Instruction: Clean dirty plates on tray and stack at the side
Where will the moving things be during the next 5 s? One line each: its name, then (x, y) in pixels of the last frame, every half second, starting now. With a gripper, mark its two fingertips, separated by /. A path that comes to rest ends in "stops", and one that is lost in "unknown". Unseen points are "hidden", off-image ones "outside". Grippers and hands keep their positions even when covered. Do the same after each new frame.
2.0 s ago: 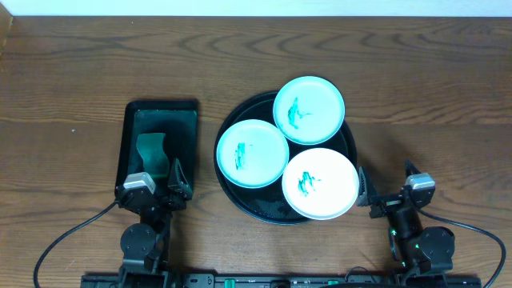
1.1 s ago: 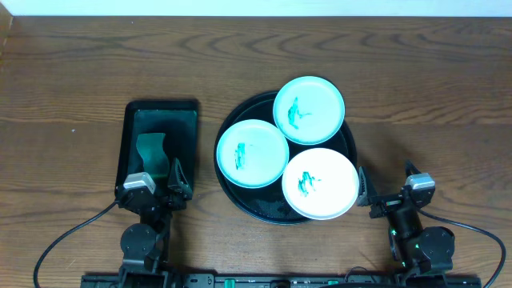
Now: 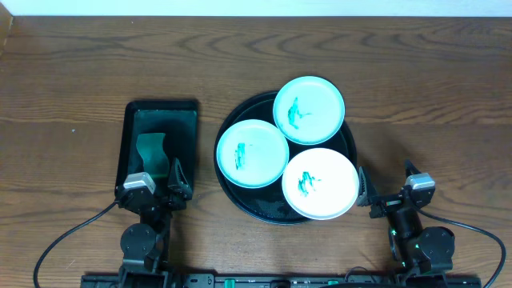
robot's left gripper: (142, 166)/(176, 160) (142, 166)/(175, 160) (148, 166)/(180, 161) (152, 162)/(186, 156) (165, 150)/(198, 145) (173, 150)/(205, 145) (174, 145)/(205, 140) stops
robot's right gripper: (363, 168)/(404, 162) (363, 168)/(404, 162) (363, 168)/(404, 162) (363, 168)/(404, 162) (363, 168)/(404, 161) (340, 189)/(371, 178) (304, 156)/(334, 145) (268, 157)/(297, 139) (269, 145)/(304, 138) (268, 149)/(290, 146) (276, 149)/(285, 149)

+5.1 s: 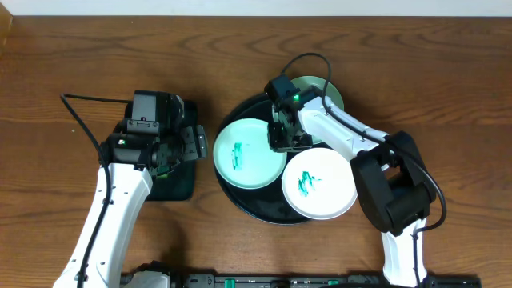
green and yellow sponge: (153, 155) (153, 155) (153, 155) (153, 156) (154, 156) (155, 155) (154, 152) (154, 141) (157, 134) (162, 130) (164, 124)
robot's left gripper: (174, 145)/(205, 141) (170, 146)/(209, 140) (155, 150)/(194, 144) (140, 152)/(179, 145) (147, 159)/(168, 153) (153, 153)/(167, 149) (156, 151)/(157, 151) (161, 133)/(163, 133) (155, 127)/(157, 126) (163, 126)/(165, 126) (163, 125)/(165, 124)

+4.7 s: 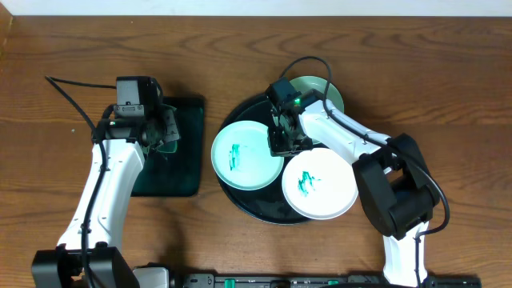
green and yellow sponge: (164, 129) (163, 121) (162, 113) (162, 153) (172, 150) (207, 142) (229, 145) (248, 151) (243, 155) (231, 155) (230, 154)
robot's left gripper: (163, 126)/(165, 125) (163, 117)/(164, 116) (162, 109)/(164, 108) (162, 158)/(164, 157) (172, 148)/(173, 147) (222, 138)/(223, 138) (234, 142)/(236, 141) (259, 146)/(261, 146) (235, 154)/(237, 154) (235, 152)/(237, 152) (266, 151)/(267, 151)

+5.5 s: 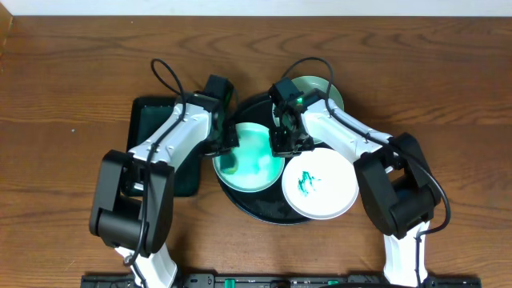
mint green plate: (249, 158) (249, 158) (249, 158) (249, 155) (258, 147) (268, 133) (267, 121) (270, 123) (269, 126) (275, 126) (310, 109)
green and yellow sponge: (228, 154) (217, 147) (202, 139) (173, 142) (165, 148) (168, 151) stops
robot's left gripper: (222, 152)/(224, 151) (218, 150)/(219, 150) (202, 134)/(204, 134) (154, 138)/(155, 137) (163, 145)/(164, 144) (166, 146)/(168, 145) stops
robot's right gripper: (282, 155)/(282, 155) (282, 155)/(282, 155) (282, 155)/(282, 155) (283, 148)/(283, 148) (285, 135)/(285, 135) (294, 115)/(294, 115) (280, 104)/(280, 104) (273, 107)/(273, 107) (271, 109)/(271, 109) (271, 114)/(271, 114) (294, 101)/(294, 101)

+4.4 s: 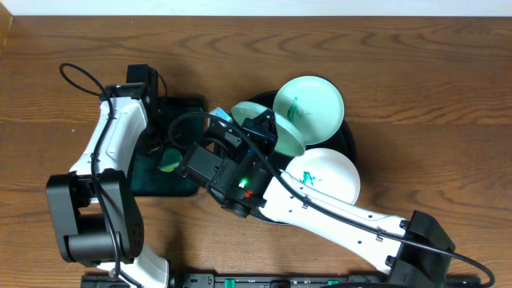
mint green plate: (268, 129) (303, 113) (352, 105) (401, 105) (413, 110) (414, 124) stops
white plate: (322, 184) (322, 184) (322, 184) (322, 184) (322, 184) (322, 184) (322, 184) (322, 184) (322, 184) (319, 184) (307, 184)
robot's right gripper: (271, 113)/(271, 113) (279, 111)/(279, 111) (380, 78)/(380, 78) (432, 93)/(432, 93) (457, 116)/(457, 116) (428, 116)/(446, 120) (349, 99)/(368, 96) (331, 124)/(343, 122) (346, 167)/(361, 167) (345, 188)/(359, 191) (347, 189)/(347, 189)

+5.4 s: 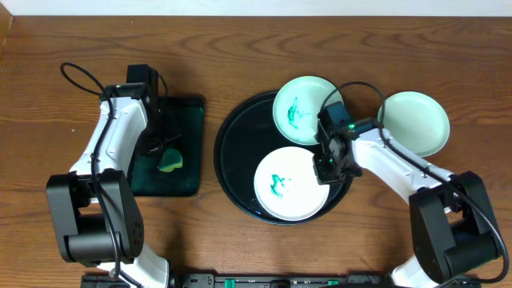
white plate: (292, 183) (289, 182) (289, 182) (289, 182) (291, 183) (292, 185) (285, 183) (280, 180) (281, 180) (286, 182) (286, 182)
green and yellow sponge: (169, 151) (192, 150) (233, 153) (263, 161) (282, 172) (300, 184) (283, 179) (263, 169) (268, 172) (287, 176) (286, 178)
robot's left gripper: (166, 147)/(168, 146) (188, 143)/(190, 142) (244, 151)/(245, 151) (264, 161)/(266, 160) (284, 169)/(286, 169) (310, 184)/(311, 184) (281, 182)/(282, 182) (257, 162)/(259, 163) (270, 171)/(272, 171) (293, 177)/(294, 177) (274, 178)/(276, 178)

